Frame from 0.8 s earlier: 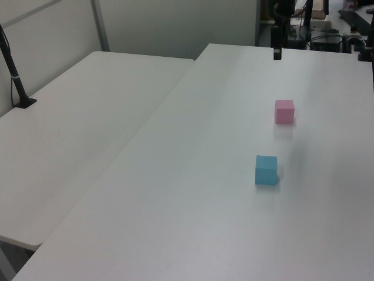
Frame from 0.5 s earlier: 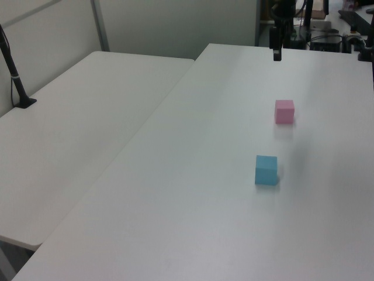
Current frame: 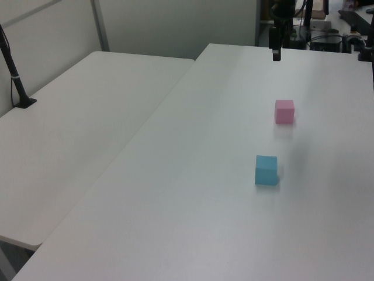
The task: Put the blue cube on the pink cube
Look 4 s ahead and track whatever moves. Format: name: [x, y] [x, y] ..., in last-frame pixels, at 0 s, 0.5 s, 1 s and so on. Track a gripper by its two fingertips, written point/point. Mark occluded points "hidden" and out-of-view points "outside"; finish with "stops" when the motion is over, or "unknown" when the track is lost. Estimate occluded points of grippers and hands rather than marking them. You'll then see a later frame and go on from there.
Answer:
blue cube: [266, 170] [266, 170] [266, 170] [267, 171] [267, 170] [276, 100] [281, 85] [284, 91] [287, 93]
gripper: [286, 50]/[277, 61] [283, 54]/[275, 66] [269, 76]/[265, 90] [254, 147]/[253, 167] [266, 168]/[267, 181] [276, 96]/[276, 105] [282, 80]/[280, 87] [283, 94]/[283, 102] [286, 93]/[286, 101]

